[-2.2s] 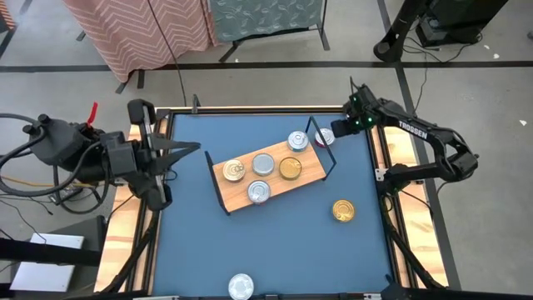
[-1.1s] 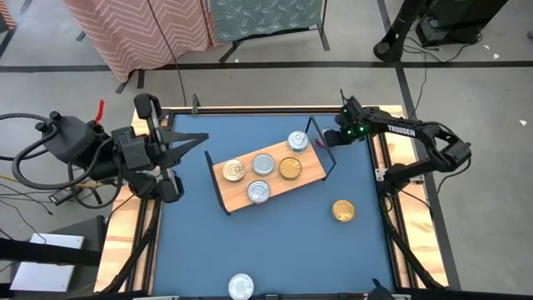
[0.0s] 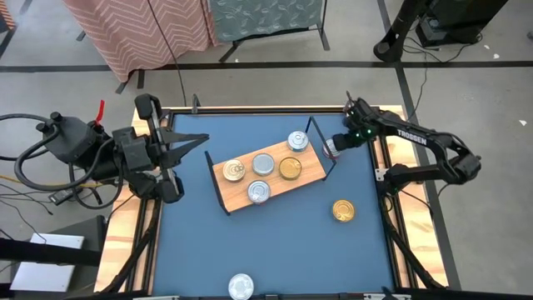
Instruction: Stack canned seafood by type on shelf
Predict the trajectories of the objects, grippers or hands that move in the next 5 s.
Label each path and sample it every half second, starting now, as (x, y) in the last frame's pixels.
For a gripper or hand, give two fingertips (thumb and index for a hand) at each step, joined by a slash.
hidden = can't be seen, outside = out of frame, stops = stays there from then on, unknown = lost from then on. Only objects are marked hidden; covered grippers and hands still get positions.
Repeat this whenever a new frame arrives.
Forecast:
red can with silver lid: (331, 148) (331, 149) (344, 149) (344, 148) (334, 152) (333, 152) (338, 151) stops
robot's right gripper: (343, 146)/(343, 146) (343, 148)/(343, 148) (352, 149)/(352, 149) (357, 146)/(357, 146) (351, 141)/(351, 141) (341, 151)/(341, 151) (350, 145)/(350, 145) (352, 149)/(352, 149) (348, 144)/(348, 144) (344, 140)/(344, 140) (346, 148)/(346, 148)

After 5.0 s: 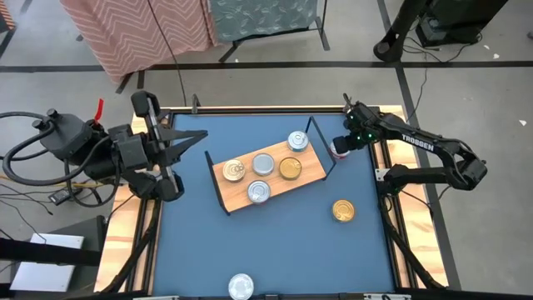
robot's left gripper: (207, 133)/(207, 133) (207, 134)/(207, 134) (207, 134)/(207, 134) (207, 134)/(207, 134) (207, 133)/(207, 134) (207, 133)/(207, 134) (207, 134)/(207, 134) (207, 134)/(207, 134) (213, 140)/(214, 141) (214, 140)/(214, 141) (216, 144)/(216, 145)
robot's right gripper: (345, 147)/(345, 147) (344, 151)/(344, 151) (349, 155)/(349, 155) (342, 150)/(342, 150) (347, 160)/(347, 160) (342, 159)/(342, 159) (338, 140)/(340, 137) (349, 153)/(351, 137) (347, 148)/(348, 132) (348, 153)/(350, 139) (349, 152)/(352, 137)

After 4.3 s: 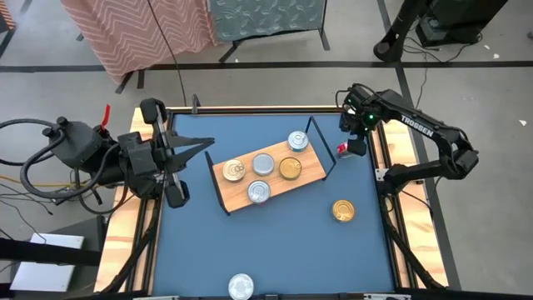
red can with silver lid: (346, 149) (346, 150) (346, 150) (347, 136) (347, 122) (338, 125) (315, 152) (291, 179) (287, 190) (268, 196) (258, 197)
robot's left gripper: (214, 140)/(214, 141) (214, 141)/(214, 141) (217, 149)/(217, 149) (217, 149)/(217, 149) (217, 149)/(217, 149) (217, 149)/(218, 150) (218, 146)/(218, 146) (209, 128)/(209, 129) (203, 123)/(203, 123) (195, 112)/(195, 113) (180, 121)/(180, 121)
robot's right gripper: (348, 149)/(350, 135) (351, 153)/(353, 138) (350, 157)/(352, 143) (351, 155)/(352, 148) (350, 149)/(352, 142) (349, 110)/(355, 104) (332, 140)/(335, 139) (298, 180)/(300, 183) (293, 197)/(293, 201) (273, 205)/(274, 209) (257, 198)/(259, 201)

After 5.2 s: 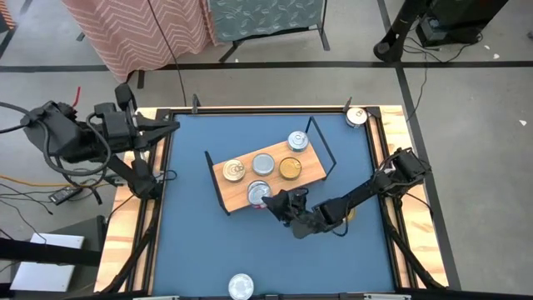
robot's left gripper: (180, 124)/(181, 125) (182, 126)/(183, 126) (183, 126)/(183, 127) (183, 126)/(183, 127) (183, 127)/(183, 127) (183, 127)/(183, 127) (185, 137)/(185, 138) (207, 149)/(207, 150) (204, 138)/(204, 138) stops
robot's right gripper: (262, 198)/(264, 202) (261, 191)/(264, 196) (258, 192)/(263, 200) (252, 194)/(257, 202) (251, 200)/(256, 209) (248, 203)/(253, 209) (293, 186)/(299, 178) (343, 129)/(343, 129) (353, 122)/(353, 122) (355, 125)/(355, 125) (343, 97)/(343, 97)

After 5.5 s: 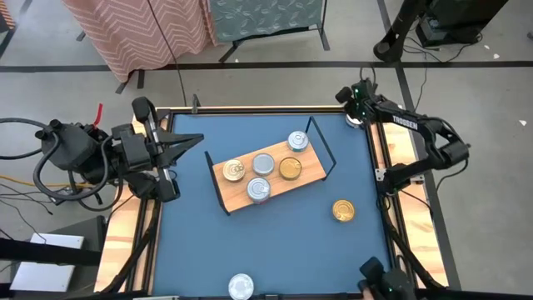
human hand: (364, 288)/(380, 284) outside outside outside (384, 289)/(400, 281) (386, 278)/(403, 268) (383, 276)/(401, 266) (370, 264)/(389, 254) (349, 253)/(368, 245) (360, 272)/(379, 266) (368, 281)/(388, 275)
robot's left gripper: (204, 136)/(204, 137) (204, 136)/(204, 137) (203, 140)/(203, 140) (201, 136)/(201, 136) (202, 137)/(202, 137) (203, 135)/(203, 136) (203, 135)/(203, 136) (203, 135)/(203, 136) (203, 112)/(203, 112) (195, 88)/(195, 89) (189, 79)/(189, 79)
robot's right gripper: (345, 107)/(345, 107) (350, 121)/(350, 121) (336, 121)/(336, 121) (327, 96)/(327, 96) (345, 104)/(345, 104) (354, 110)/(354, 110) (354, 107)/(354, 107) (340, 98)/(340, 98) (324, 85)/(324, 85) (338, 106)/(338, 106) (350, 112)/(350, 112)

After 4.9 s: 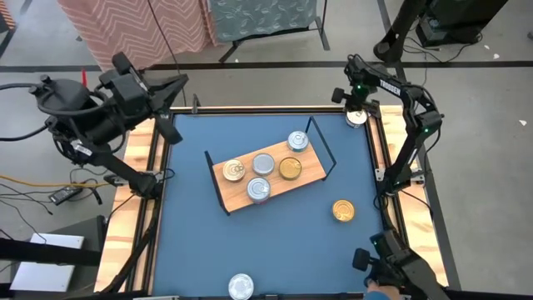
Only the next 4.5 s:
human hand: (369, 281)/(388, 275) (363, 281)/(383, 277) (357, 283)/(377, 281) (358, 285)/(378, 283) outside outside outside outside outside (395, 294)/(408, 287)
robot's left gripper: (187, 77)/(187, 77) (187, 78)/(187, 79) (177, 73)/(177, 73) (173, 74)/(173, 74) (173, 75)/(174, 76) (169, 75)/(169, 76) (170, 80)/(170, 81) (175, 83)/(176, 84) stops
robot's right gripper: (349, 112)/(349, 112) (348, 118)/(348, 118) (344, 116)/(344, 116) (350, 118)/(350, 118) (345, 130)/(345, 130) (336, 131)/(336, 131) (335, 107)/(339, 106) (337, 120)/(349, 115) (345, 116)/(356, 108) (346, 121)/(356, 112)

